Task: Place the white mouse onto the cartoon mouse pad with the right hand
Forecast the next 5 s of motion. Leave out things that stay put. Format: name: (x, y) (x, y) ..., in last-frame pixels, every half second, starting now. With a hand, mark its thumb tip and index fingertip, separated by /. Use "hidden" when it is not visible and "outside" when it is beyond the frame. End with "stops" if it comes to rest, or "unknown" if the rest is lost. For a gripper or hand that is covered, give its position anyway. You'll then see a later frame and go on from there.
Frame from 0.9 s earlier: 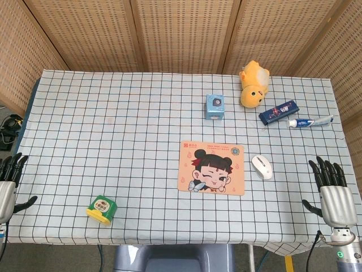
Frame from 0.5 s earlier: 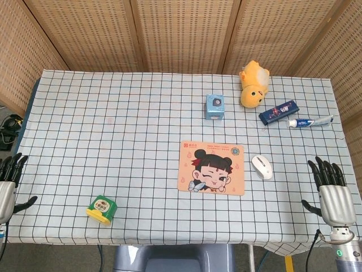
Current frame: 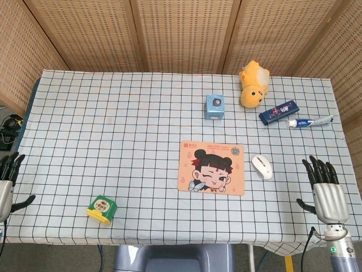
white computer mouse: (262, 167) (262, 167) (262, 167) (262, 167) (262, 167) (264, 167) (272, 168) (275, 169) (278, 170) stops
right robot hand: (297, 199)/(303, 160) (275, 190)/(282, 151) (250, 173)/(255, 141) (248, 165)/(252, 135) (249, 165)/(253, 136) (253, 163)/(259, 135) (262, 159)/(270, 131) (271, 159)/(280, 131) (277, 158)/(287, 131) (264, 163)/(265, 131) (277, 177)/(269, 148)

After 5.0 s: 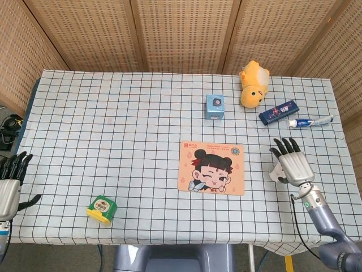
white computer mouse: (278, 171) (278, 171) (279, 171) (280, 171) (281, 171) (275, 169) (246, 166) (217, 168) (210, 168) stops
right robot hand: (278, 178)/(270, 149) (280, 180)/(269, 153) (283, 181)/(272, 157) (284, 181)/(274, 159) (282, 181)/(275, 161) (276, 179)/(268, 160) (245, 174)/(237, 159) (215, 175)/(207, 162) (207, 176)/(197, 165) (209, 175)/(199, 162) (219, 172)/(208, 156)

